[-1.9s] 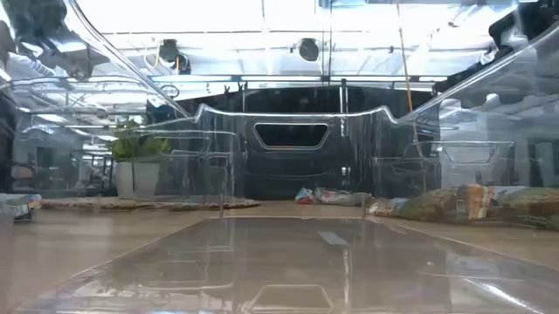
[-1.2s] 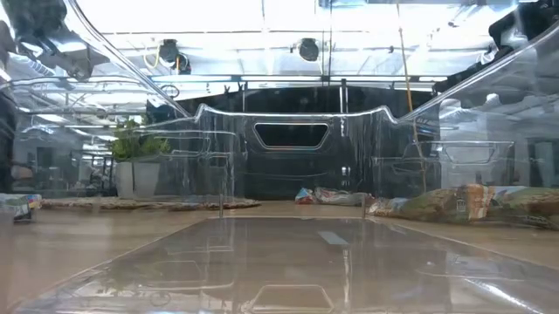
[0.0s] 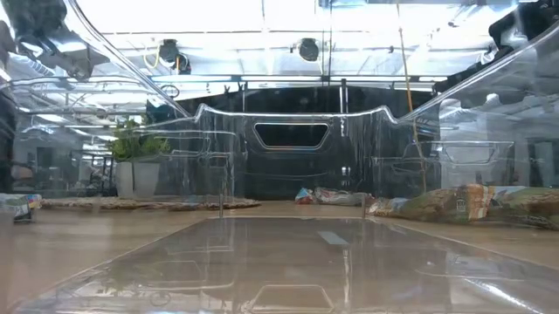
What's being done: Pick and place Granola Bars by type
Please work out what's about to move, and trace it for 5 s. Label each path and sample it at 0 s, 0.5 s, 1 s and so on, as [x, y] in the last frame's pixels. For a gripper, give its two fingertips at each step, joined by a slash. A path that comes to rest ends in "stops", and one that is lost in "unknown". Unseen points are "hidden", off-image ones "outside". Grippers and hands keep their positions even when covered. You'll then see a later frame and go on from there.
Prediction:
robot's right gripper: [429, 90]/[421, 94] [429, 90]/[421, 93] [429, 90]/[421, 93] [429, 90]/[421, 93] [429, 90]/[421, 93] [429, 90]/[421, 94] [415, 103]/[415, 104] stops

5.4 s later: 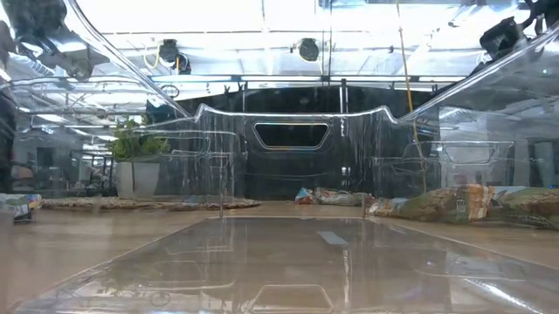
robot's right gripper: [415, 103]/[415, 105] [416, 111]/[417, 102] [414, 100]/[414, 90] [429, 25]/[425, 36] [428, 31]/[420, 44] [493, 108]/[496, 114] outside outside outside outside [469, 144]/[469, 144]

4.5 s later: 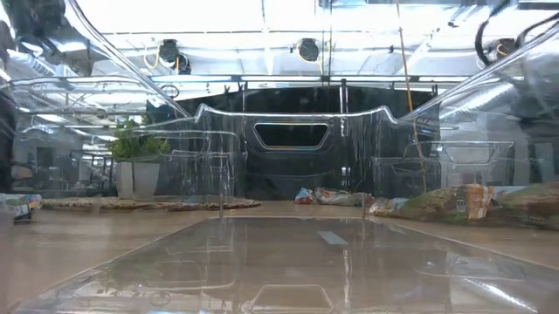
blue and orange granola bar: hidden hidden [434, 24] [433, 24] hidden hidden hidden [249, 52] [274, 111] [262, 125] [231, 188]
robot's right gripper: outside [469, 144]/[469, 144] [403, 42]/[403, 43] [399, 36]/[398, 36] [399, 36]/[398, 36] outside outside [234, 109]/[234, 109] [251, 137]/[251, 137] [236, 115]/[238, 119] [221, 76]/[227, 105]

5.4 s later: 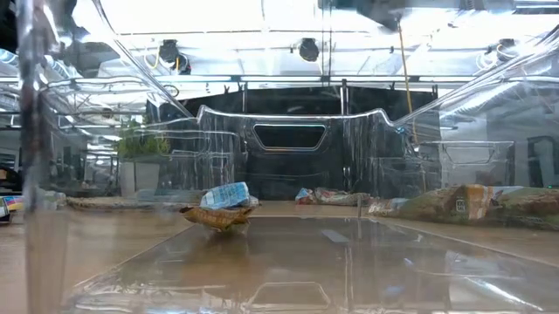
green and orange granola bar: hidden hidden hidden hidden hidden [428, 106] hidden hidden hidden hidden [318, 103]
robot's right gripper: [326, 9]/[326, 34] [472, 143]/[475, 144] [497, 235]/[502, 237] [499, 237]/[501, 238] [476, 185]/[476, 185] [418, 62]/[418, 63] outside outside outside [325, 57]/[325, 57] [332, 88]/[332, 88]

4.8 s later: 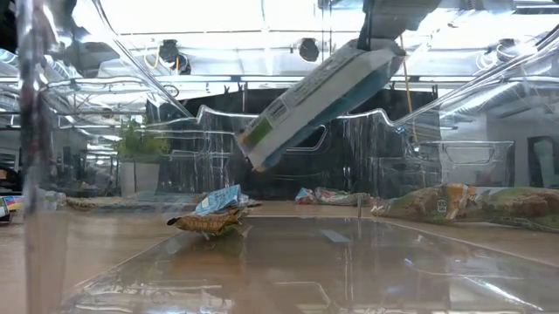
green and orange granola bar: [320, 103] [316, 104] [312, 105] [312, 109] [327, 141] [363, 215] stops
robot's right gripper: [336, 86]/[336, 86] [329, 89]/[329, 89] [329, 89]/[329, 89] [329, 88]/[329, 89] [330, 80]/[329, 89] [328, 3]/[327, 15] [385, 62]/[384, 71] [418, 70]/[409, 80] [398, 99]/[394, 106] [413, 119]/[409, 128] [439, 26]/[435, 32]

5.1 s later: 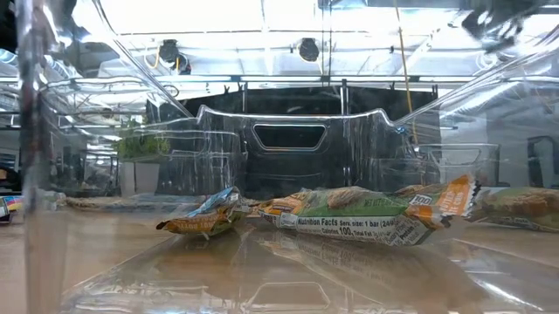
green and orange granola bar: [508, 208] [508, 208] [508, 208] [508, 208] [509, 207] [510, 207] [511, 207] [511, 206] [509, 192] [490, 144] [437, 78]
robot's right gripper: outside/[446, 2] [515, 41]/[514, 48] [556, 171]/[555, 180] [528, 193]/[535, 216] [518, 193]/[525, 213] [515, 215]/[523, 230] [522, 217]/[530, 232] [517, 220]/[522, 228] [518, 220]/[518, 220] [496, 165]/[496, 166] [427, 108]/[427, 108]

